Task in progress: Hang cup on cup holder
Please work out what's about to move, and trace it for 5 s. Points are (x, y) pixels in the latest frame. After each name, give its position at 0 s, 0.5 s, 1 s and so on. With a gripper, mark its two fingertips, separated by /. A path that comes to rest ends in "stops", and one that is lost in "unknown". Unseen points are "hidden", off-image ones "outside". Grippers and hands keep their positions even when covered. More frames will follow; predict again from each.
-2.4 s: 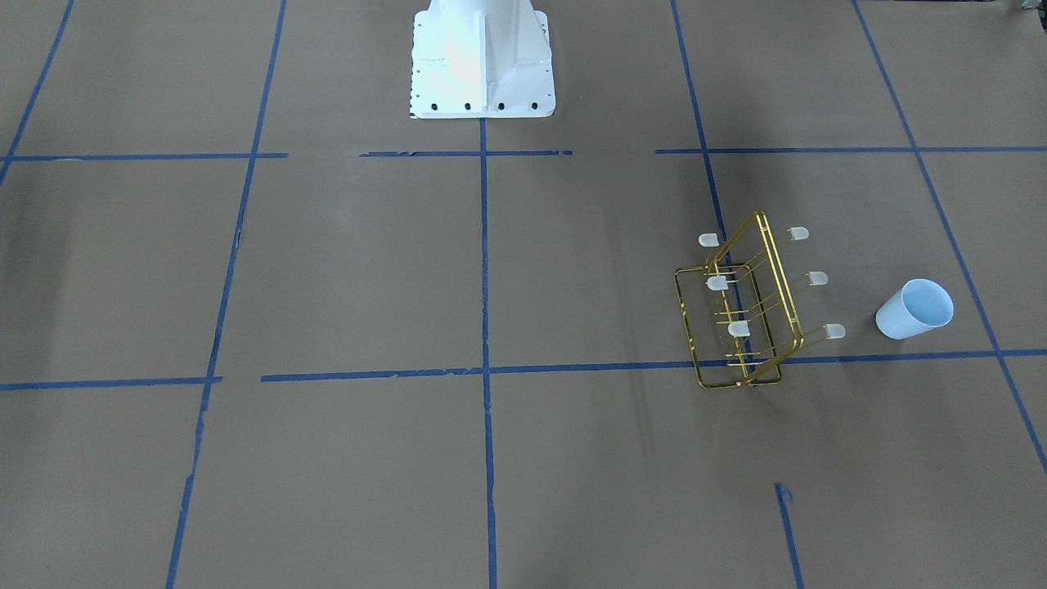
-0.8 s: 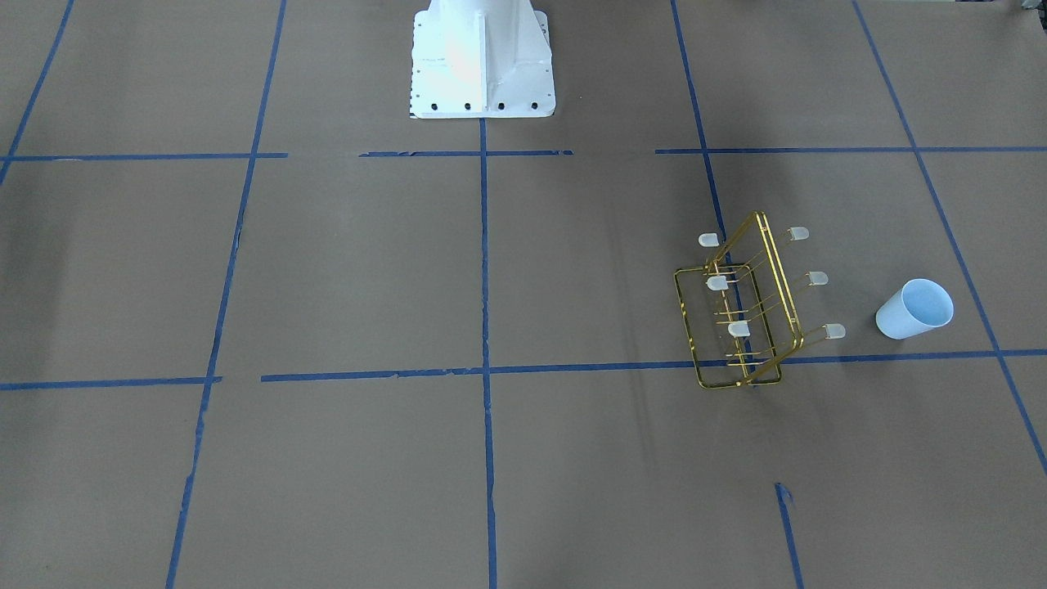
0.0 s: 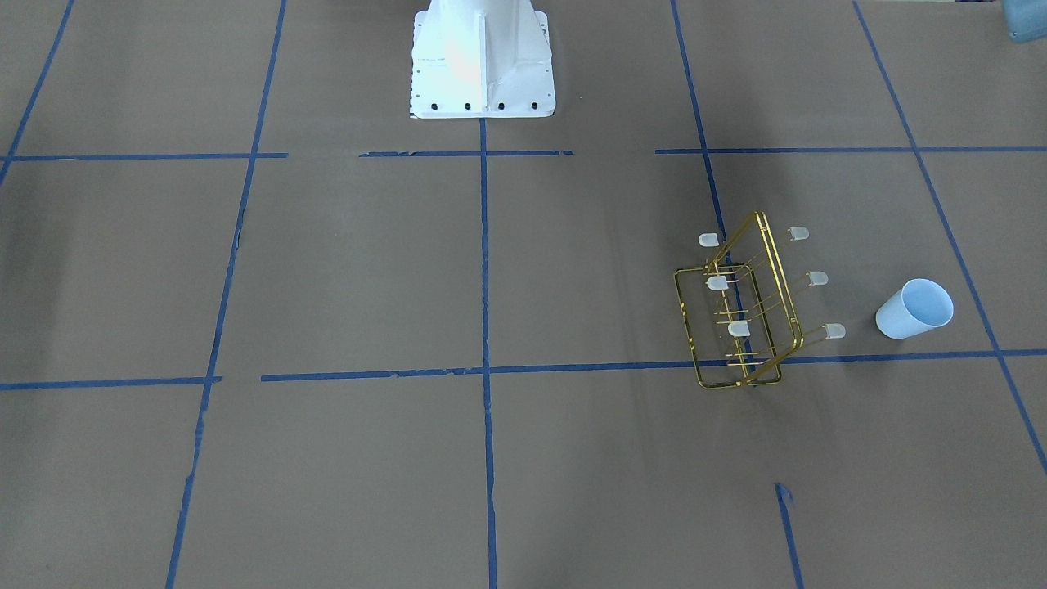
robot's left gripper: outside outside/(1016, 204) (995, 217)/(936, 228) (949, 239)/(897, 252) (934, 250)/(887, 266) (927, 267)/(881, 283) (933, 285)/(885, 303) (928, 298)/(881, 318) (932, 302)/(885, 323) (929, 310)/(881, 330) (934, 311)/(888, 332)

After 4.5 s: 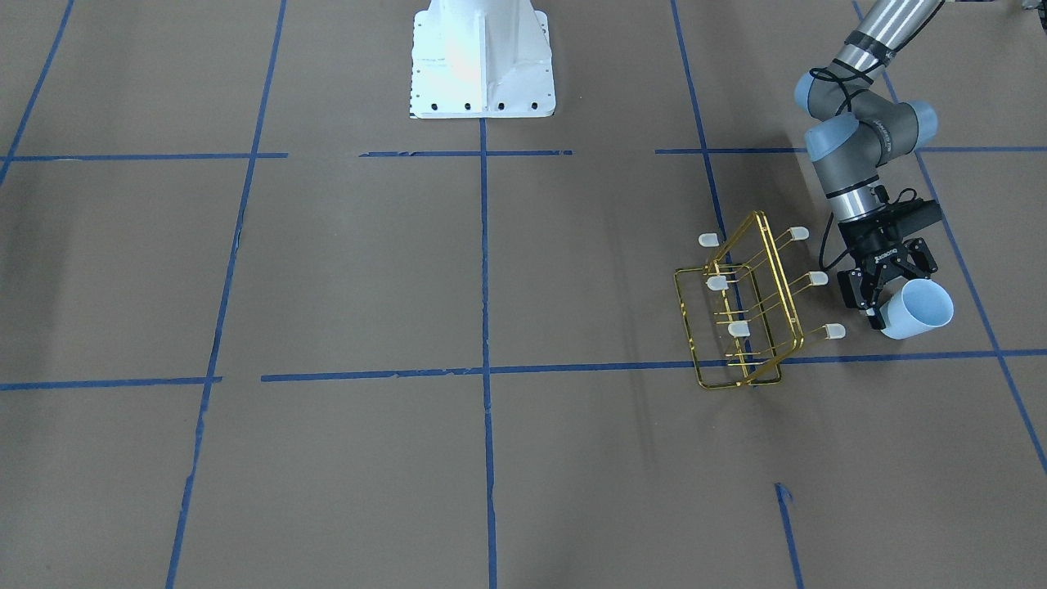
light blue cup: (914, 309) (916, 309) (917, 309) (924, 305) (957, 281) (989, 258) (992, 230) (982, 201) (971, 171) (964, 157) (960, 153)
robot's left gripper: (929, 309)/(882, 330) (934, 311)/(887, 332) (936, 311)/(890, 333) (934, 313)/(890, 334) (941, 323)/(910, 338) (979, 286)/(952, 297) (1018, 240)/(1004, 237) (968, 212)/(991, 195) (927, 177)/(982, 159) (919, 142)/(991, 134) (933, 134)/(1006, 140)

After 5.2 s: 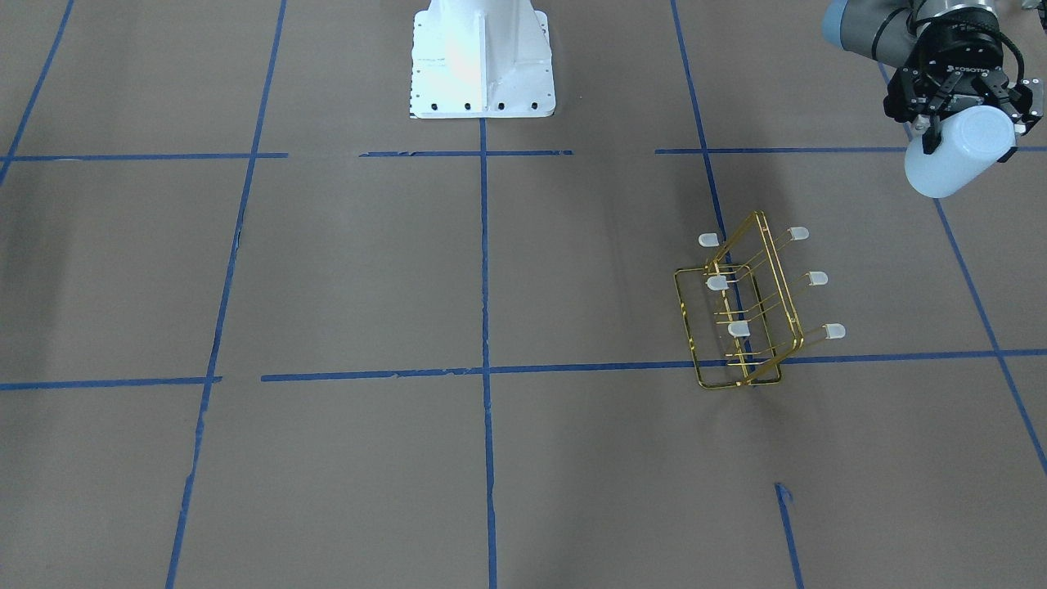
light blue cup: (959, 152) (909, 173) (859, 193) (839, 205) (827, 215) (815, 225) (801, 237) (787, 249) stops
robot's left gripper: (930, 140)/(999, 147) (879, 165)/(936, 169) (836, 189)/(889, 192) (813, 201)/(864, 204) (799, 215)/(850, 217) (797, 222)/(847, 224) (792, 224)/(848, 226) (785, 220)/(855, 222) (787, 197)/(864, 198) (811, 176)/(894, 167) (861, 206)/(928, 193)

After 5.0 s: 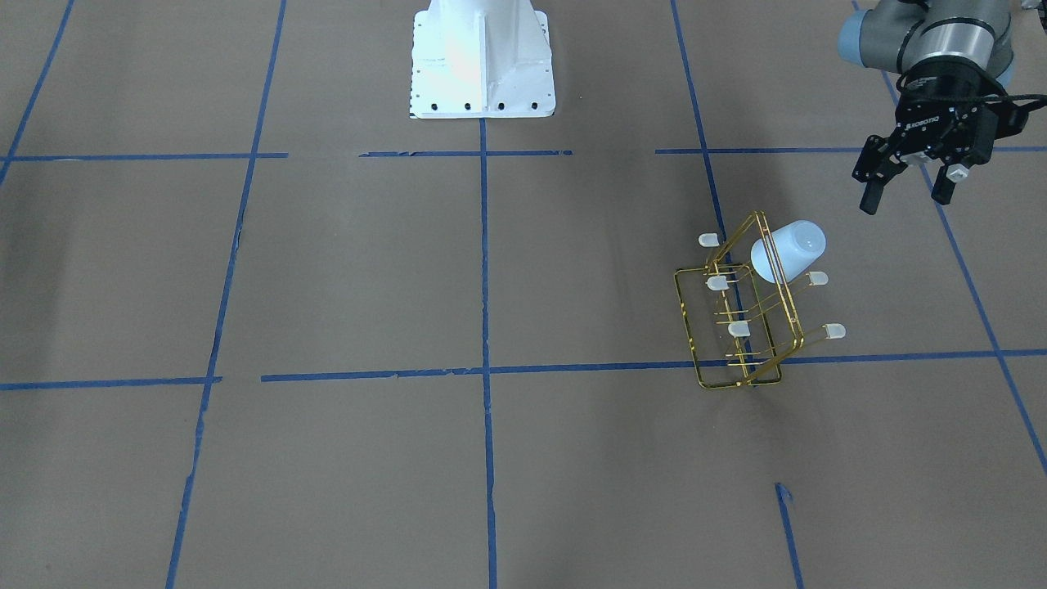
robot's left gripper: (868, 210)/(933, 198) (984, 241)/(1026, 245) outside outside outside outside outside outside outside outside outside

